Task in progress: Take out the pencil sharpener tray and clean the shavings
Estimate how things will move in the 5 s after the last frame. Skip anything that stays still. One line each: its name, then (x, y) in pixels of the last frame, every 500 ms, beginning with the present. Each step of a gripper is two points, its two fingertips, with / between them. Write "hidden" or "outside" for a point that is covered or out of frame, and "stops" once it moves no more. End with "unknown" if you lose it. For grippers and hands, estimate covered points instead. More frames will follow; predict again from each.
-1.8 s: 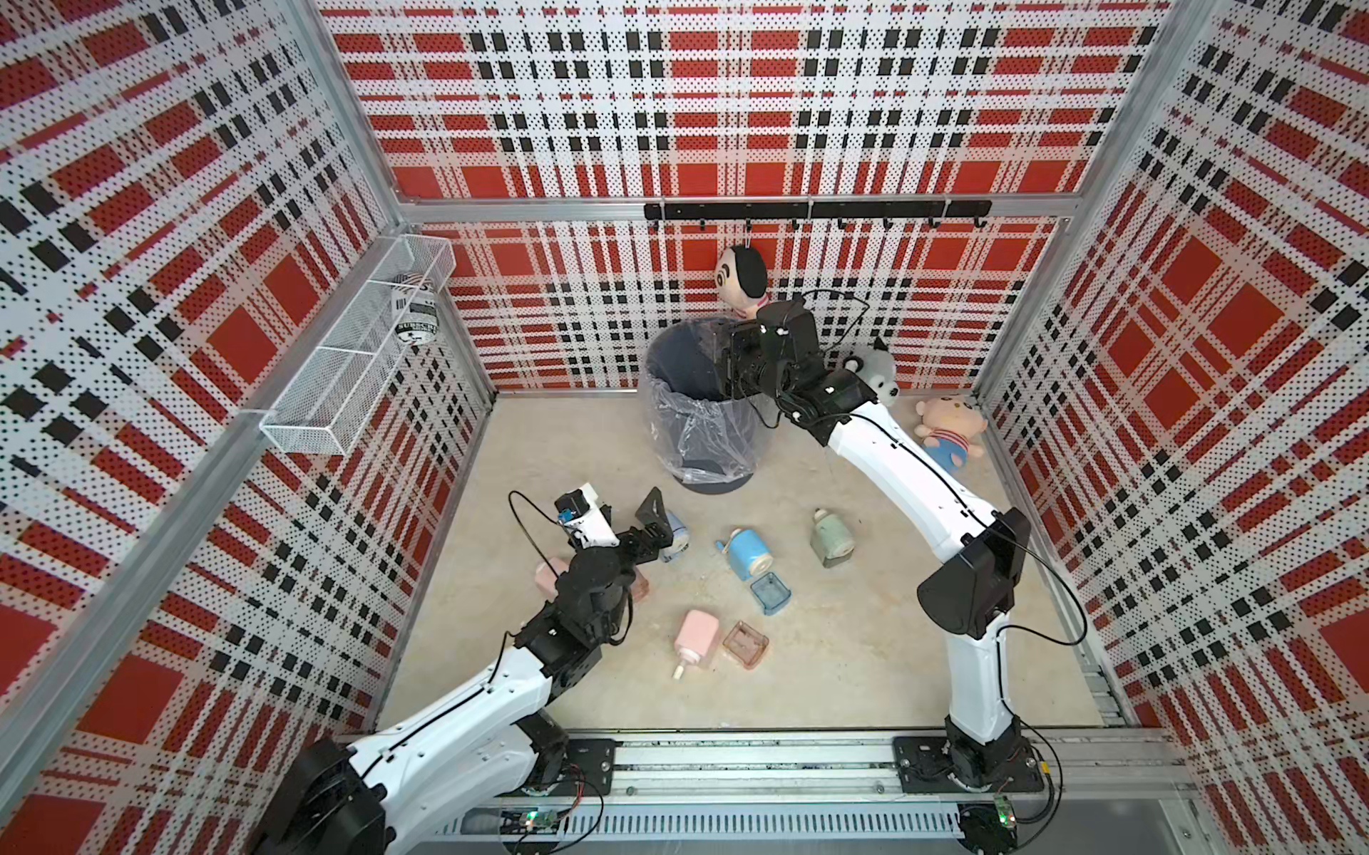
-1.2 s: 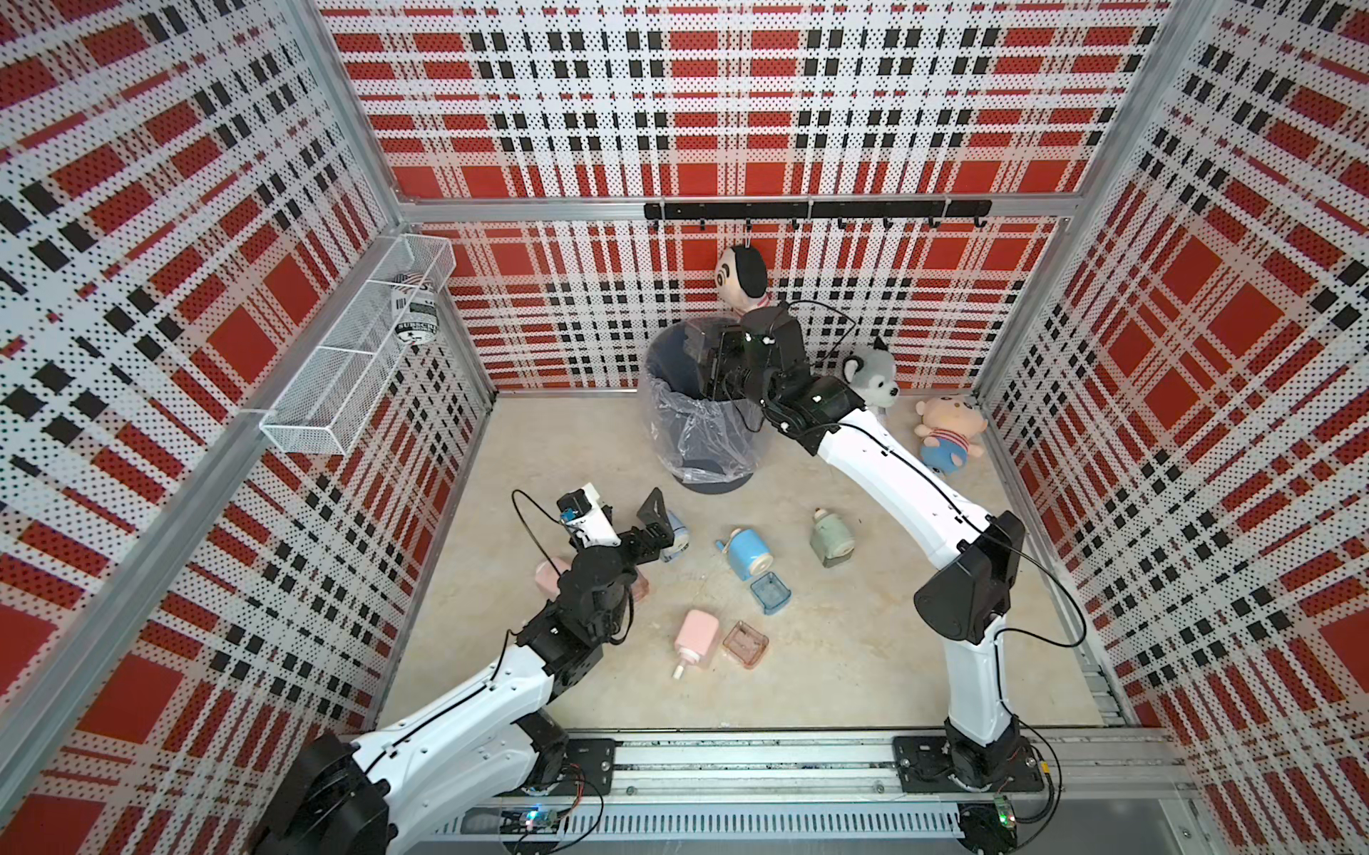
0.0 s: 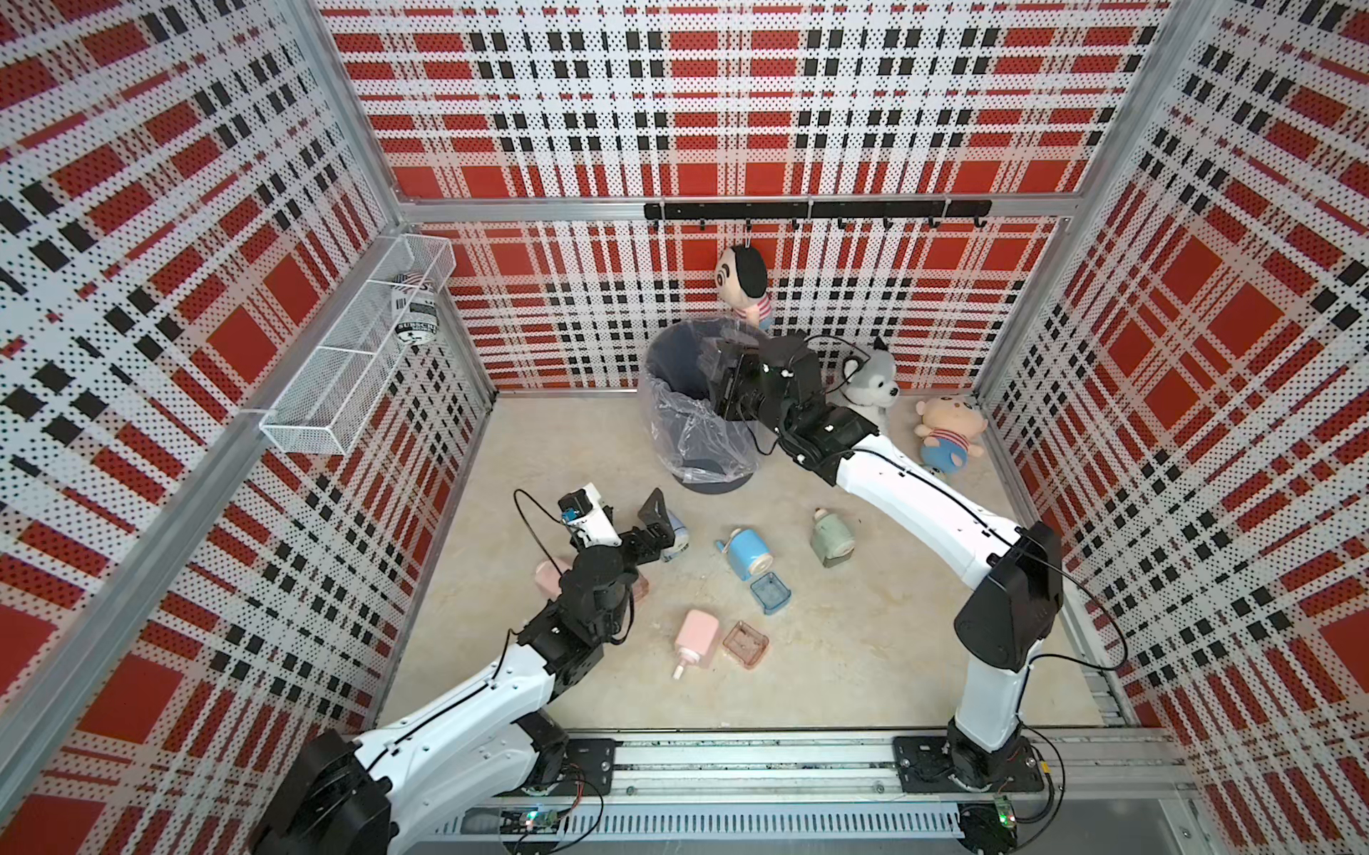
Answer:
robot's left gripper: (611, 508)/(660, 493) (611, 508)/(660, 493) (618, 511)/(668, 497) (618, 510)/(669, 497) (623, 509)/(675, 498) (622, 509)/(676, 500) (620, 511)/(674, 502) (619, 510)/(674, 501) (626, 515)/(683, 508) stops

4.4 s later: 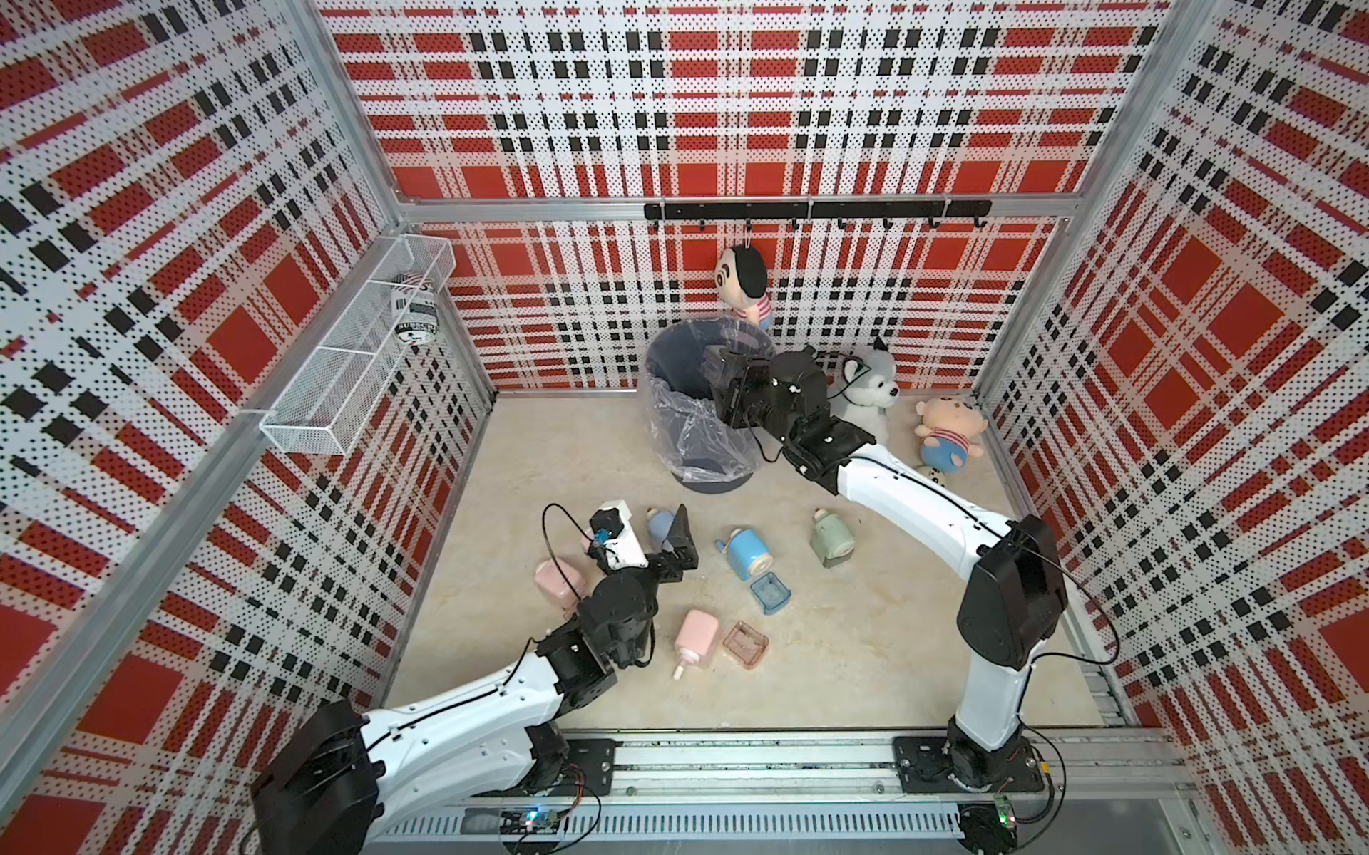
grey translucent shavings tray: (721, 366) (726, 363) (738, 364) (776, 403) (796, 465) (785, 504) (740, 530) (700, 557) (690, 574) (690, 581) (691, 586)
robot's left gripper: (627, 515)/(684, 508) (627, 515)/(684, 509) (616, 510)/(672, 502) (614, 510)/(670, 503) (633, 514)/(689, 511) (652, 504)/(703, 502) (627, 496)/(669, 484) (612, 505)/(650, 487) stops
robot's right gripper: (725, 350)/(716, 383) (723, 353)/(715, 386) (734, 351)/(736, 381) (760, 387)/(775, 403) (786, 474)/(809, 477) (784, 510)/(807, 505) (732, 544)/(755, 533) (695, 570)/(720, 553) (681, 587)/(707, 568) stops

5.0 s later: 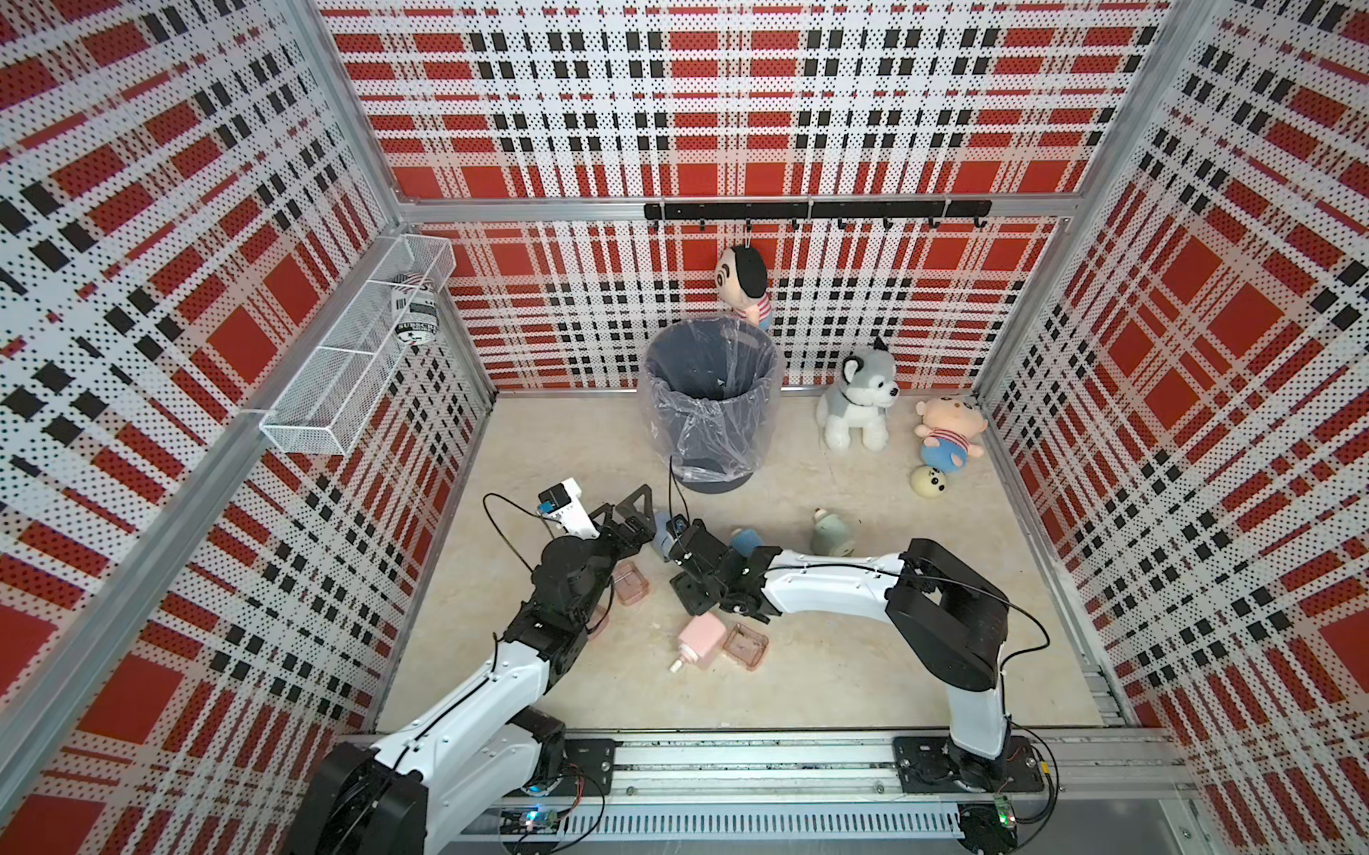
green pencil sharpener: (832, 537) (832, 537) (832, 537) (832, 538) (832, 540) (832, 543) (832, 543) (830, 543) (818, 539) (807, 535) (790, 527)
green translucent shavings tray: (836, 554) (836, 554) hidden hidden hidden (836, 554) (836, 554) (834, 556) (823, 552) (811, 548) (795, 541)
robot's left gripper: (609, 505)/(647, 488) (617, 508)/(656, 492) (654, 500)/(694, 484) (748, 505)/(795, 487) (815, 515)/(865, 489) (802, 538)/(846, 515) (806, 540)/(845, 517) (817, 540)/(845, 524) (808, 545)/(836, 530) (793, 533)/(821, 518) (760, 516)/(787, 497)
robot's right gripper: (679, 587)/(708, 565) (676, 582)/(712, 556) (740, 556)/(792, 534) (842, 535)/(894, 542) (883, 532)/(933, 554) (898, 536)/(947, 561) (898, 536)/(946, 561) (897, 536)/(945, 561) (887, 540)/(935, 561) (862, 542)/(910, 551) (806, 560)/(856, 540)

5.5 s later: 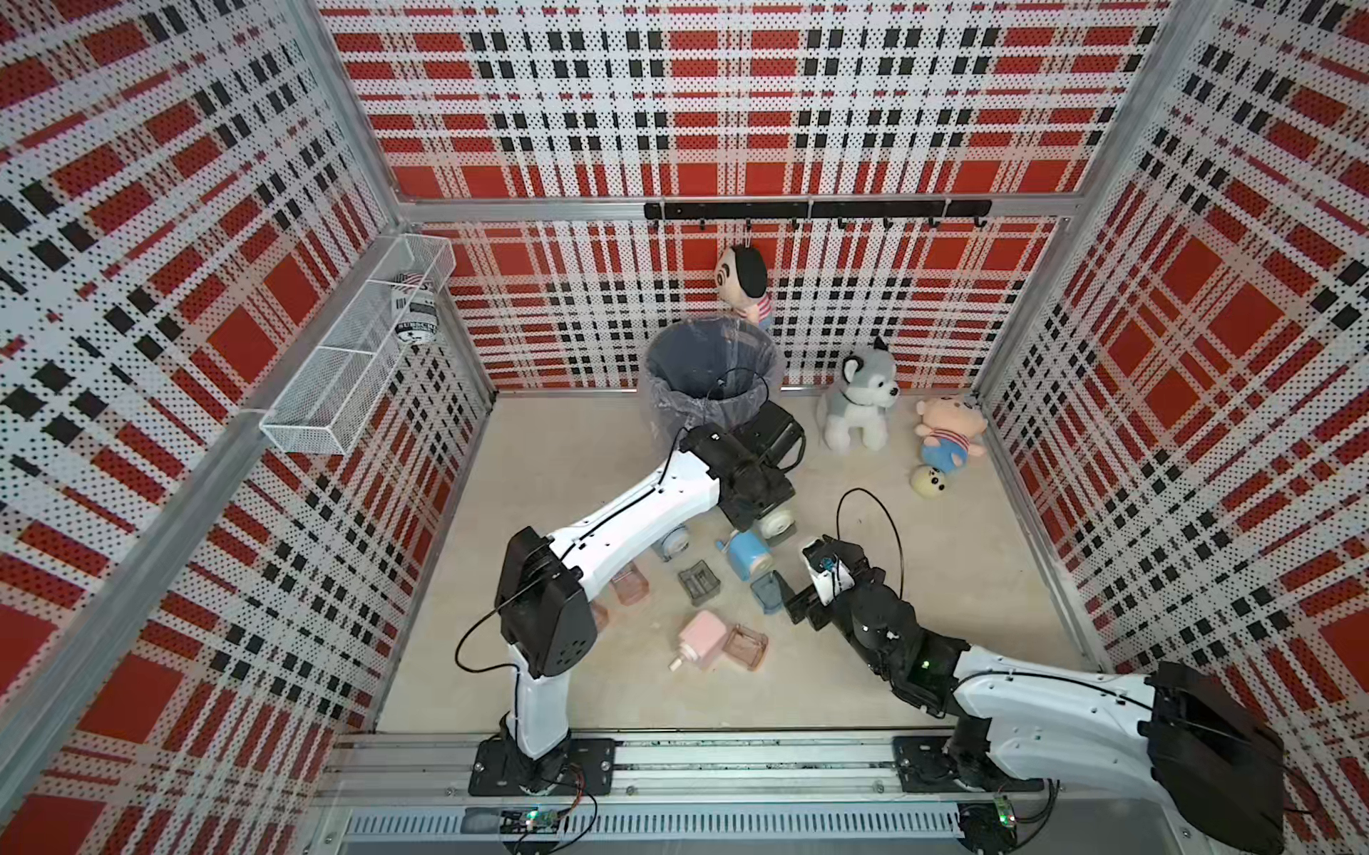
green translucent shavings tray: (779, 532) (776, 536) (774, 539) (774, 539) (775, 539) (776, 539) (774, 541) (776, 538) (794, 536) (823, 538) (832, 543)
robot's left gripper: (753, 517)/(781, 496) (750, 523)/(778, 502) (747, 523)/(775, 501) (746, 523)/(774, 502) (744, 522)/(771, 500) (745, 523)/(772, 500) (736, 518)/(762, 496) (732, 514)/(758, 491) (731, 492)/(756, 469) (774, 502)/(799, 483) (770, 521)/(794, 504)
robot's right gripper: (776, 573)/(823, 540) (765, 560)/(805, 533) (761, 553)/(793, 531) (759, 550)/(788, 530) (762, 551)/(790, 532) (764, 555)/(791, 534) (761, 561)/(789, 540) (760, 560)/(788, 540) (785, 560)/(815, 542) (817, 557)/(849, 546) (822, 565)/(854, 556)

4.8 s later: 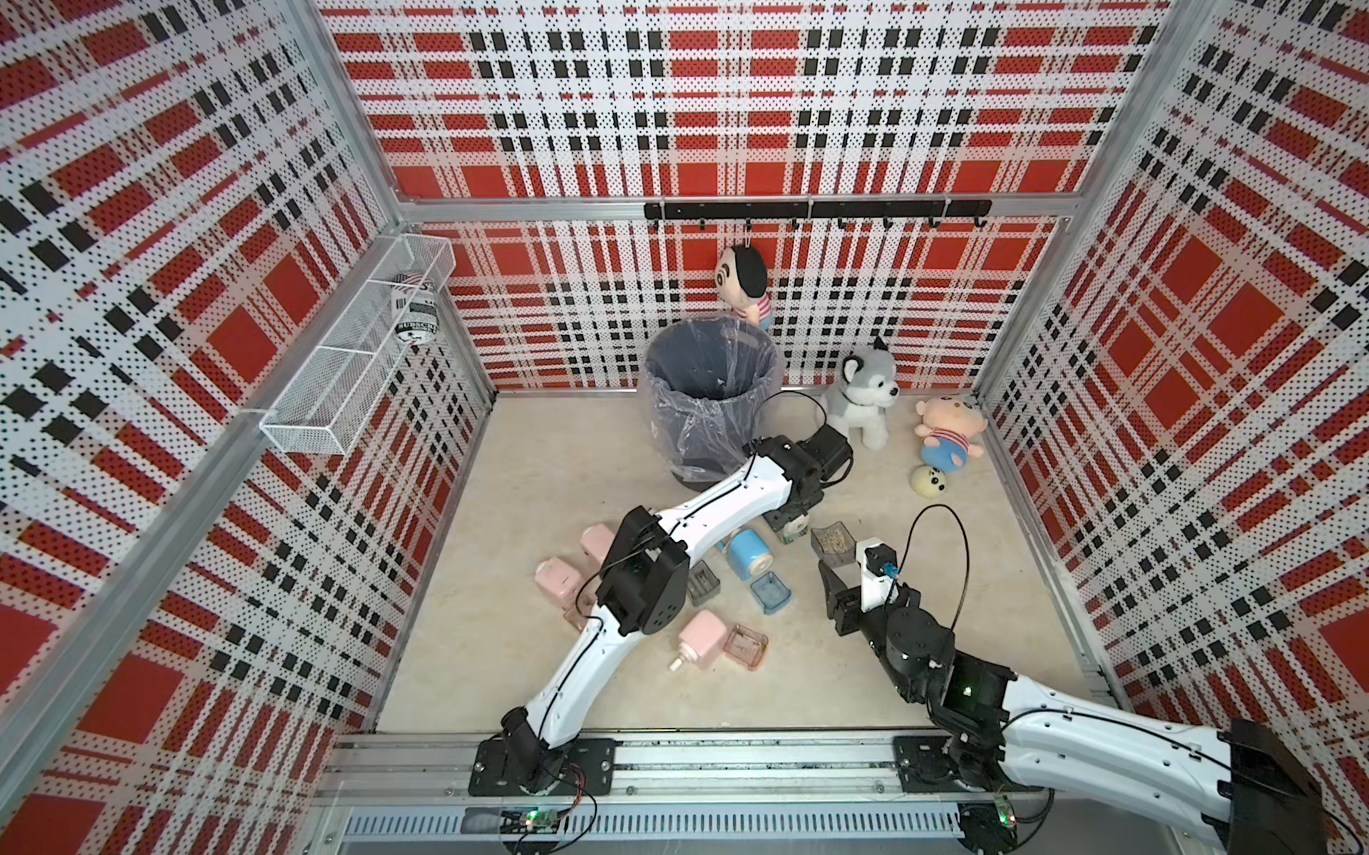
green translucent shavings tray: (832, 543) (832, 543) (832, 543) (830, 545) (814, 543) (782, 512) (745, 461) (714, 404) (698, 370) (706, 363) (709, 361)
robot's left gripper: (774, 516)/(798, 499) (770, 522)/(794, 506) (776, 524)/(805, 504) (773, 525)/(810, 500) (732, 470)/(780, 432) (618, 483)/(669, 450) (574, 520)/(620, 492) (564, 528)/(610, 502) stops
robot's right gripper: (821, 564)/(854, 554) (822, 565)/(854, 555) (821, 565)/(854, 555) (822, 565)/(854, 555) (806, 569)/(836, 557) (772, 542)/(802, 529) (733, 473)/(764, 462) (706, 412)/(738, 407) (689, 361)/(716, 371) (690, 342)/(704, 367) (704, 360)/(708, 390)

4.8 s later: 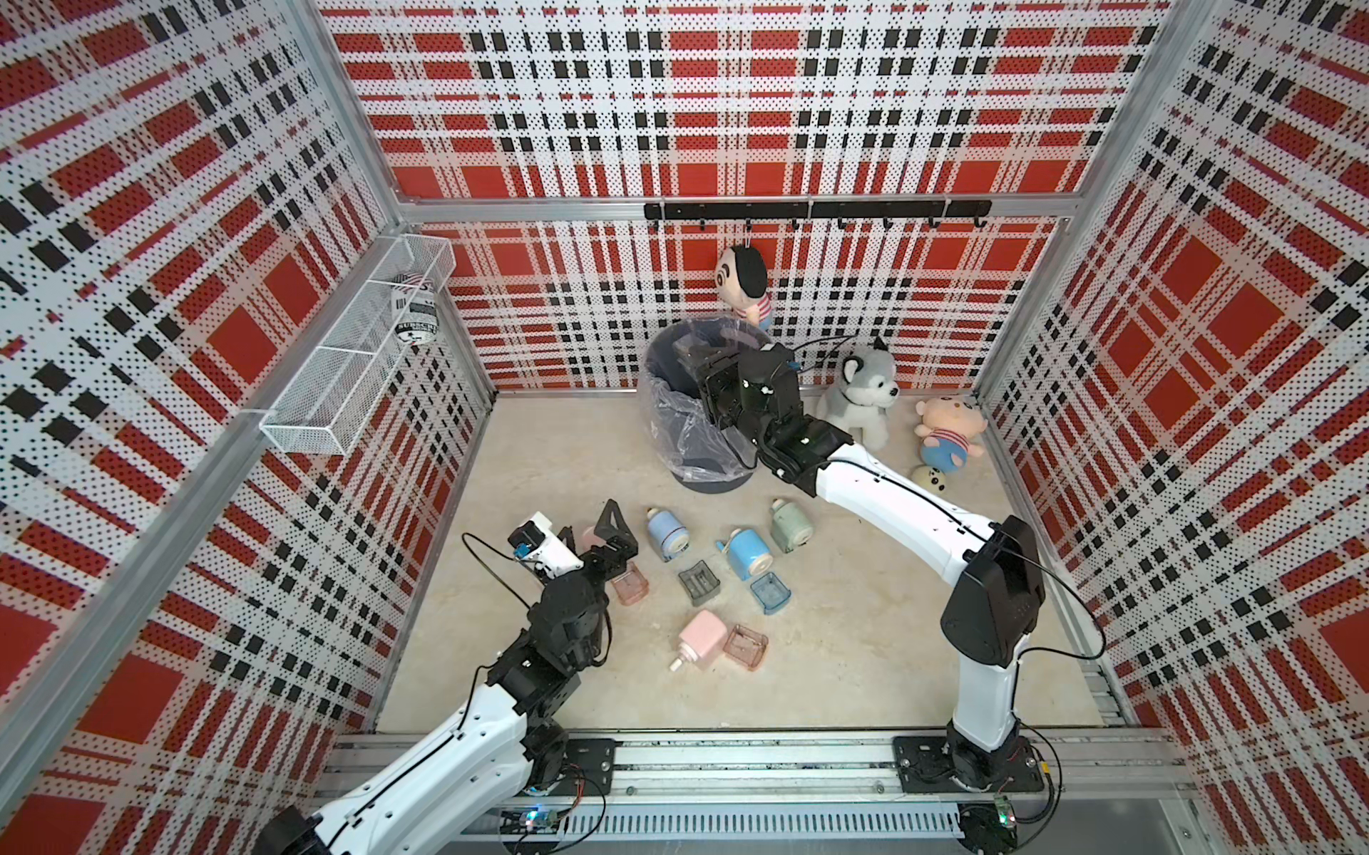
robot's right gripper: (695, 349)/(701, 377) (714, 356)/(713, 387) (722, 353)/(715, 384) (724, 352)/(716, 382) (720, 350)/(712, 380) (719, 348)/(711, 379) (719, 350)/(710, 380) (718, 338)/(708, 369) (717, 350)/(709, 379) (717, 351)/(709, 380) (715, 338)/(707, 368)

